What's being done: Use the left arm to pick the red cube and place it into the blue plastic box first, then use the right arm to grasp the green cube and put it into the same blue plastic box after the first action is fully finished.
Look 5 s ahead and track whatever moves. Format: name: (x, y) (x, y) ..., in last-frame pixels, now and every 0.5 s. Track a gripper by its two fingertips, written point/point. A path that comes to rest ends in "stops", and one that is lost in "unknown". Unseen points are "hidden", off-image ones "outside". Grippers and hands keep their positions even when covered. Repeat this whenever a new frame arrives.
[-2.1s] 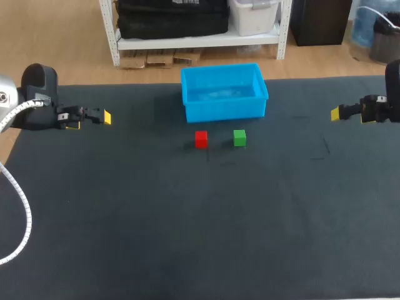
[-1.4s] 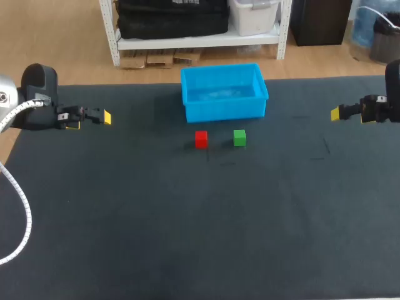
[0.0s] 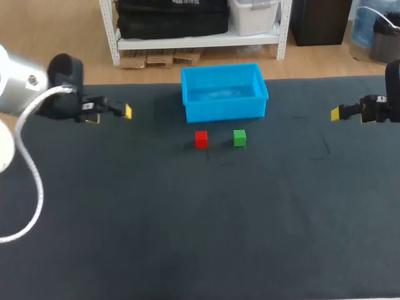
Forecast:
red cube: (201, 139) (201, 139) (201, 139) (201, 139) (201, 139) (201, 139) (201, 139) (201, 139) (201, 140) (199, 140) (197, 122)
robot's left gripper: (98, 120)/(128, 116) (134, 124)/(165, 121) (136, 122)/(168, 120) (149, 121)/(182, 117) (166, 127)/(199, 123) (174, 134)/(207, 132) (176, 138)/(208, 136) (179, 140)/(210, 138) (179, 141)/(209, 140) (192, 141)/(203, 140) (196, 133)/(207, 133)

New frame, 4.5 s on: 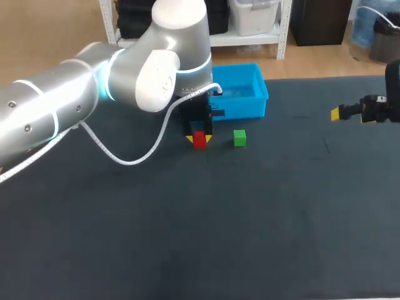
red cube: (199, 140) (197, 122) (194, 103) (183, 101) (173, 99) (181, 87) (196, 81) (206, 83) (209, 88) (207, 92) (213, 101)
robot's left gripper: (192, 141)/(203, 140) (196, 133)/(207, 133) (190, 104)/(201, 105) (172, 98)/(183, 100) (169, 96)/(178, 98) (176, 87)/(185, 89) (192, 78)/(201, 79) (202, 83)/(210, 84) (205, 88)/(213, 89) (204, 91)/(212, 92) (199, 83)/(224, 87)

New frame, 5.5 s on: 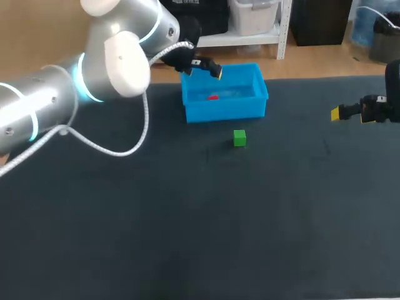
robot's left gripper: (191, 74)/(217, 78) (163, 86)/(191, 87) (135, 104)/(164, 106) (119, 110)/(148, 111) stops
robot's right gripper: (333, 118)/(362, 120) (333, 118)/(362, 120) (333, 118)/(362, 120) (333, 118)/(362, 120) (333, 118)/(362, 120) (322, 109)/(351, 104) (279, 114)/(312, 109) (275, 114)/(310, 108) (262, 122)/(299, 120) (238, 133)/(273, 129) (228, 137)/(262, 132)

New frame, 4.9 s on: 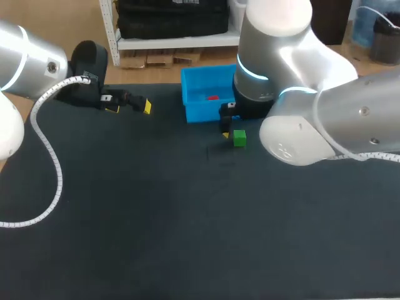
green cube: (239, 138) (239, 138) (239, 138) (239, 138) (245, 138) (248, 119) (252, 101) (253, 105) (250, 99) (242, 88) (235, 83)
robot's right gripper: (229, 136)/(263, 132) (225, 139)/(258, 134) (225, 139)/(256, 134) (228, 141)/(259, 136) (239, 141)/(250, 140) (241, 123)/(253, 122) (244, 104)/(256, 104) (246, 110)/(259, 110) (241, 100)/(253, 100) (234, 89)/(245, 88) (227, 83)/(238, 82)

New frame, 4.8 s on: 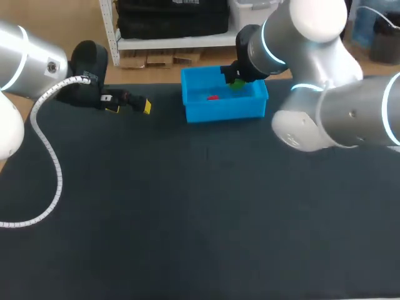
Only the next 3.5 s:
green cube: (237, 82) (233, 84) (231, 85) hidden hidden hidden (244, 97) (244, 97)
robot's right gripper: (229, 84)/(240, 83) (224, 84)/(234, 84) (225, 88)/(234, 88) (231, 90)/(241, 89) (232, 92)/(248, 91) (227, 83)/(255, 82) (228, 80)/(258, 78) (235, 84)/(266, 82)

